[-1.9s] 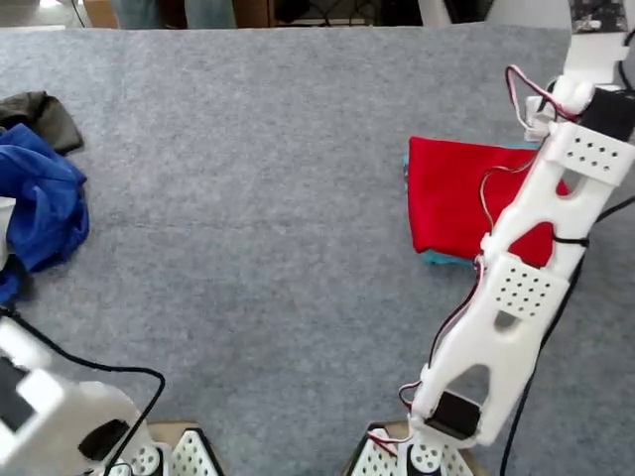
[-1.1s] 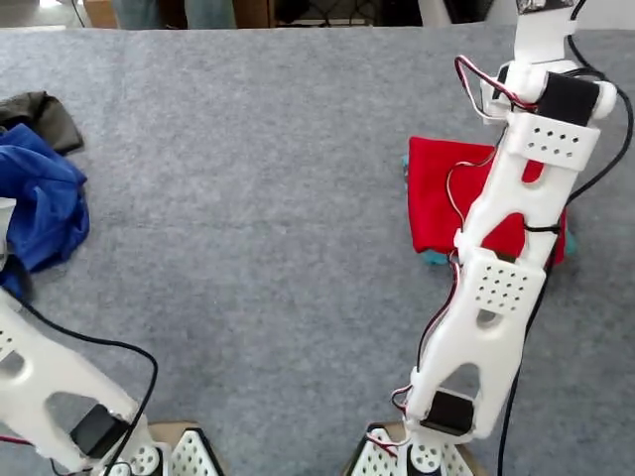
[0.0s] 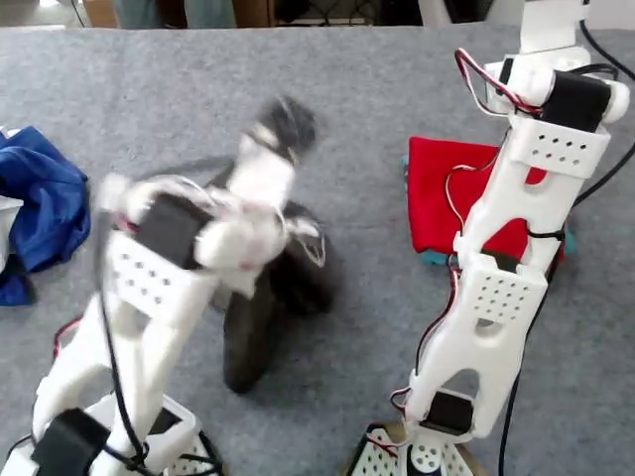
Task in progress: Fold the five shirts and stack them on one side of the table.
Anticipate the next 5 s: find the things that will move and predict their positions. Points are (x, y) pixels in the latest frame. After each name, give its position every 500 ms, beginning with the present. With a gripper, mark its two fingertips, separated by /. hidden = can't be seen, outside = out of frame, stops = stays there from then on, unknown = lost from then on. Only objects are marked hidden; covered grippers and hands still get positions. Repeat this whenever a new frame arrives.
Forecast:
dark olive T-shirt with white print: (263, 283) (257, 277) (252, 271) (246, 266) (273, 266) (286, 264) (276, 261) (267, 257) (270, 268) (273, 281) (265, 285)
left gripper: (252, 276)/(260, 274) (178, 297)/(196, 285) (104, 318)/(132, 296) (30, 339)/(67, 306) (95, 307)/(136, 268) (140, 277)/(179, 240) (156, 252)/(181, 229) (172, 226)/(184, 218) (181, 259)/(187, 257) (174, 309)/(180, 306) (147, 323)/(152, 320)
right gripper: (502, 119)/(509, 121) (427, 148)/(436, 148) (352, 177)/(363, 176) (277, 206)/(290, 203) (344, 226)/(354, 225) (378, 229)/(386, 229) (360, 206)/(368, 205) (342, 183)/(350, 181) (321, 182)/(329, 180) (311, 190)/(319, 188) (313, 191)/(321, 189)

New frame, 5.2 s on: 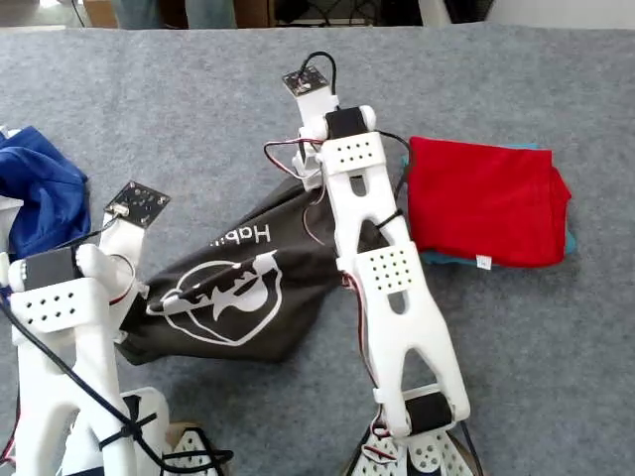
dark olive T-shirt with white print: (260, 285) (255, 294) (252, 298) (250, 297) (246, 300) (242, 301) (223, 306) (217, 309) (219, 314) stops
left gripper: (132, 323)/(137, 319) (133, 339)/(138, 335) (134, 349)/(139, 345) (136, 354)/(141, 350) (132, 362)/(137, 358) (117, 366)/(122, 362) (93, 363)/(98, 359) (74, 340)/(80, 337) (69, 332)/(75, 329) (81, 301)/(104, 291) (97, 263)/(140, 245)
right gripper: (315, 191)/(322, 189) (326, 204)/(335, 202) (333, 201)/(345, 199) (330, 179)/(350, 178) (329, 183)/(361, 182) (342, 213)/(374, 210) (324, 246)/(355, 238) (342, 289)/(357, 283) (374, 334)/(382, 331) (402, 339)/(415, 337) (429, 334)/(449, 334)

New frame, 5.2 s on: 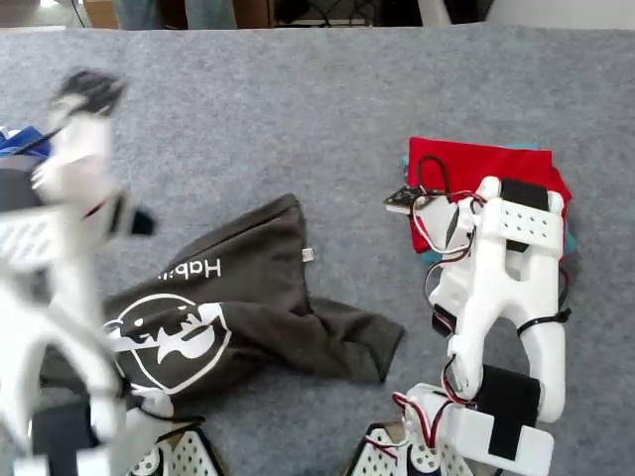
dark olive T-shirt with white print: (220, 319) (220, 319) (220, 319) (220, 319) (219, 318) (219, 318) (219, 318) (219, 318) (218, 317) (217, 316) (179, 266)
left gripper: (103, 248)/(155, 226) (235, 201)/(275, 197) (281, 204)/(318, 207) (276, 205)/(312, 205) (256, 194)/(293, 182) (277, 205)/(311, 200) (273, 201)/(297, 197) (270, 197)/(297, 190) (264, 196)/(283, 192) (257, 196)/(264, 195) (121, 103)/(129, 100)
right gripper: (440, 332)/(462, 332) (438, 325)/(461, 327) (437, 326)/(460, 328) (437, 327)/(459, 329) (437, 327)/(459, 329) (437, 327)/(459, 329) (437, 327)/(459, 329) (437, 327)/(459, 329) (437, 327)/(459, 329) (437, 327)/(459, 329) (431, 307)/(458, 307)

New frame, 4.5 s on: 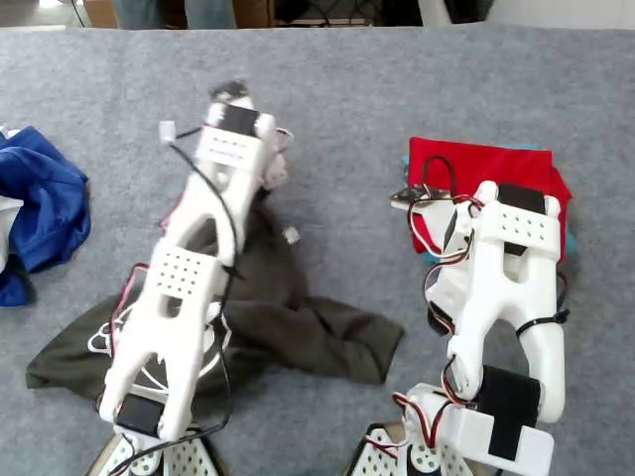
dark olive T-shirt with white print: (217, 316) (179, 266) (147, 266) (148, 271) (149, 274) (149, 274) (149, 274) (149, 274) (149, 274) (151, 269) (154, 261)
left gripper: (257, 196)/(264, 195) (121, 103)/(129, 100) (5, 141)/(12, 137) (13, 175)/(20, 171) (26, 194)/(33, 190) (34, 198)/(41, 194) (35, 198)/(42, 194) (35, 198)/(42, 194) (35, 198)/(42, 194) (34, 183)/(41, 179) (32, 159)/(39, 155)
right gripper: (437, 327)/(459, 329) (431, 307)/(458, 307) (335, 276)/(375, 263) (292, 225)/(325, 215) (268, 209)/(300, 199) (257, 206)/(291, 197) (255, 205)/(285, 196) (258, 205)/(278, 199) (262, 203)/(272, 199) (265, 190)/(273, 187) (269, 170)/(277, 168)

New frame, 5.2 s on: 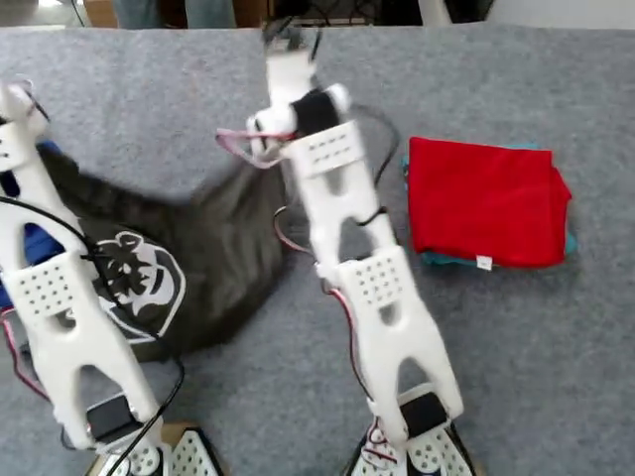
dark olive T-shirt with white print: (155, 258) (216, 254) (277, 251) (332, 236) (345, 271) (296, 246) (247, 202) (238, 180) (242, 200) (247, 230) (250, 238)
left gripper: (32, 149)/(39, 145) outside outside outside (0, 382)/(8, 387) (0, 302)/(8, 299) (9, 169)/(17, 165) (36, 111)/(43, 107) (71, 159)/(78, 156) (108, 230)/(115, 227) (121, 273)/(128, 270)
right gripper: (271, 162)/(279, 160) (395, 112)/(406, 109) (519, 62)/(534, 59) (620, 50)/(633, 45) (620, 64)/(633, 59) (521, 13)/(539, 12) (373, 4)/(385, 2) (326, 5)/(336, 3) (337, 66)/(346, 64) (355, 143)/(364, 141) (366, 181)/(374, 179)

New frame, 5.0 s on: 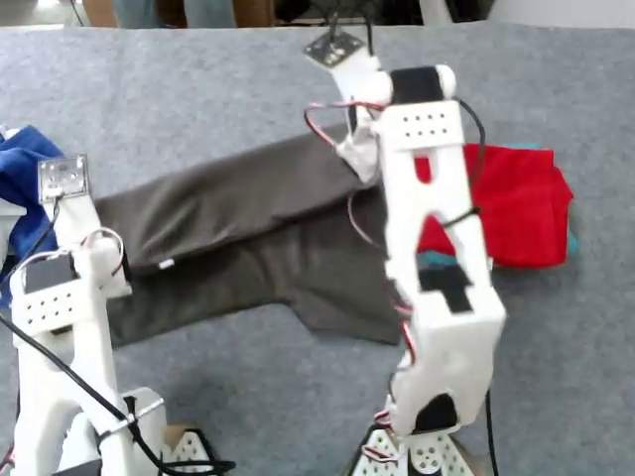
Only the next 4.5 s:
dark olive T-shirt with white print: (250, 238) (250, 243) (246, 248) stops
left gripper: (121, 273)/(128, 270) (125, 309)/(132, 306) (115, 321)/(122, 318) (114, 335)/(123, 330) (90, 335)/(107, 323) (103, 321)/(116, 313) (115, 308)/(124, 303) (113, 299)/(120, 296) stops
right gripper: (366, 181)/(374, 179) (384, 245)/(392, 242) (401, 279)/(409, 276) (401, 292)/(410, 289) (396, 283)/(412, 278) (357, 282)/(377, 274) (318, 280)/(341, 270) (312, 312)/(337, 296) (299, 279)/(324, 265) (307, 296)/(327, 285)

